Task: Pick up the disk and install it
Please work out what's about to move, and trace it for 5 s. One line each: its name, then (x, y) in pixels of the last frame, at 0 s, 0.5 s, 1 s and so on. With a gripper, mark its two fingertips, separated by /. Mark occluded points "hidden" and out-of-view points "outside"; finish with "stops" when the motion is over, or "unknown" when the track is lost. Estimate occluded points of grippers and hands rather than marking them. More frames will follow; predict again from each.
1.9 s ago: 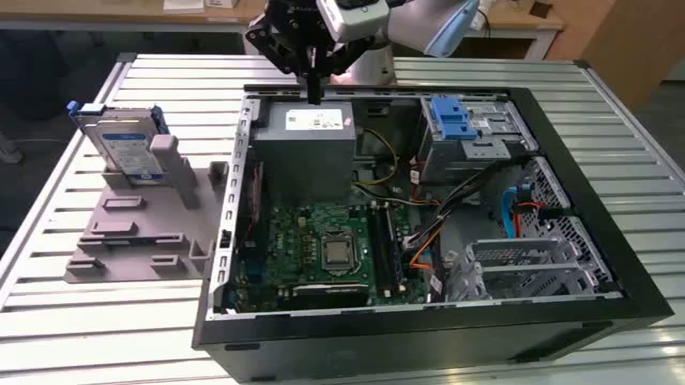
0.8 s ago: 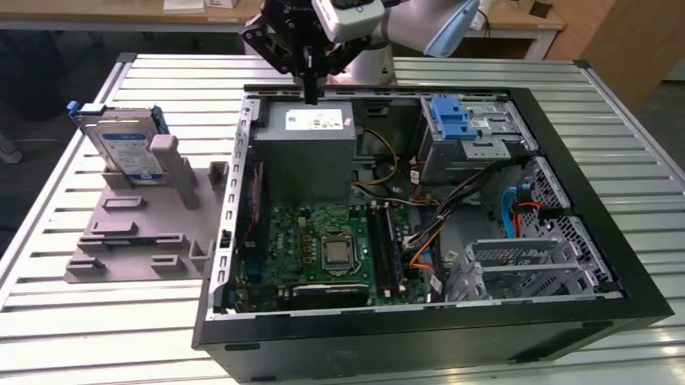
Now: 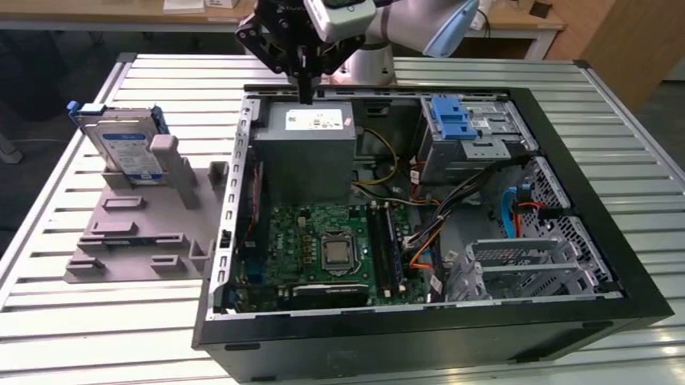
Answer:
black robot gripper: (303, 103)/(308, 103) (300, 103)/(306, 103) (298, 103)/(303, 103) (295, 103)/(301, 103) (293, 103)/(299, 103) (291, 103)/(296, 103) (290, 103)/(295, 103) (288, 103)/(294, 103) (286, 103)/(292, 103) stops

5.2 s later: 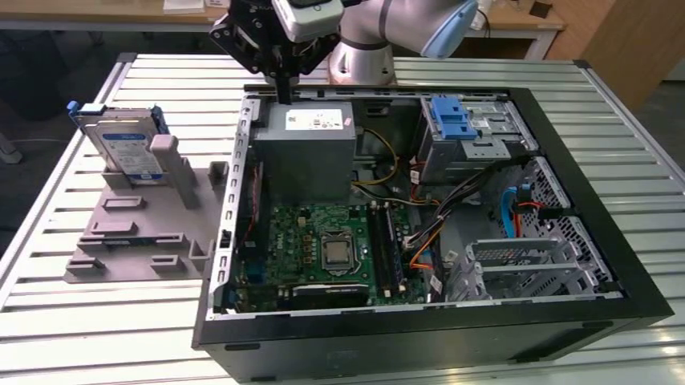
black robot gripper: (281, 103)/(287, 103) (280, 103)/(286, 103) (279, 103)/(284, 103) (277, 103)/(283, 103) (276, 103)/(281, 103) (275, 103)/(280, 103) (273, 103)/(279, 103) (272, 103)/(277, 103) stops

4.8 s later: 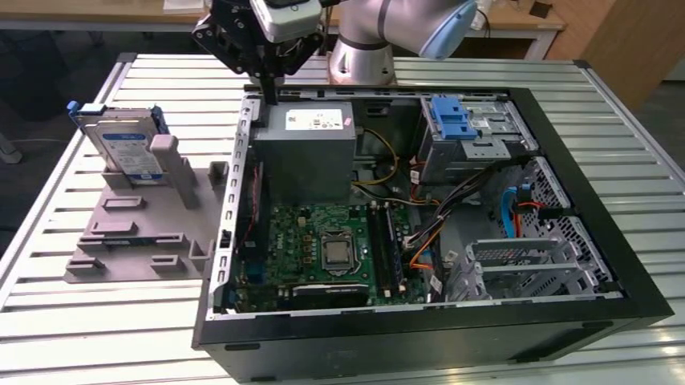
black robot gripper: (268, 104)/(273, 104) (266, 104)/(271, 104) (264, 104)/(270, 104) (262, 104)/(268, 104) (260, 104)/(266, 104) (258, 104)/(264, 104) (257, 104)/(262, 104) (255, 104)/(260, 104) stops

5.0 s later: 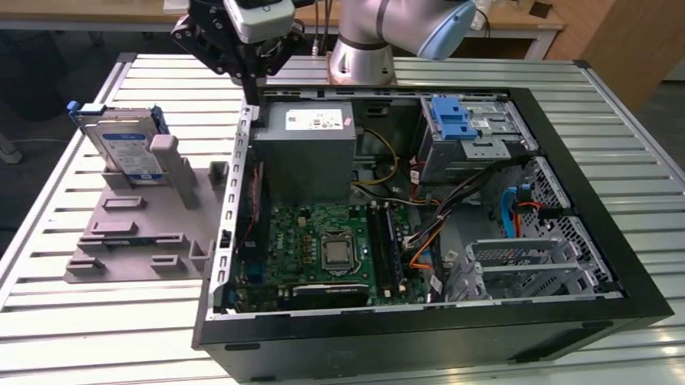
black robot gripper: (250, 104)/(256, 104) (249, 104)/(254, 104) (248, 104)/(253, 104) (246, 104)/(252, 104) (244, 104)/(249, 104) (241, 104)/(246, 104) (238, 104)/(243, 104) (236, 104)/(241, 104) (234, 104)/(240, 104) (231, 104)/(237, 104) (228, 103)/(233, 103)

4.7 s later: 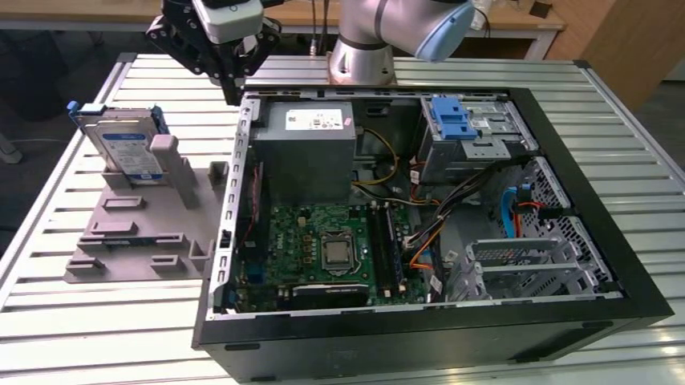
black robot gripper: (230, 104)/(236, 104) (227, 103)/(232, 103) (223, 103)/(229, 103) (220, 103)/(226, 103) (217, 103)/(223, 103) (214, 103)/(219, 103) (213, 103)/(218, 103) (212, 103)/(217, 103) (211, 103)/(216, 103) (206, 103)/(211, 103) (195, 103)/(200, 103)

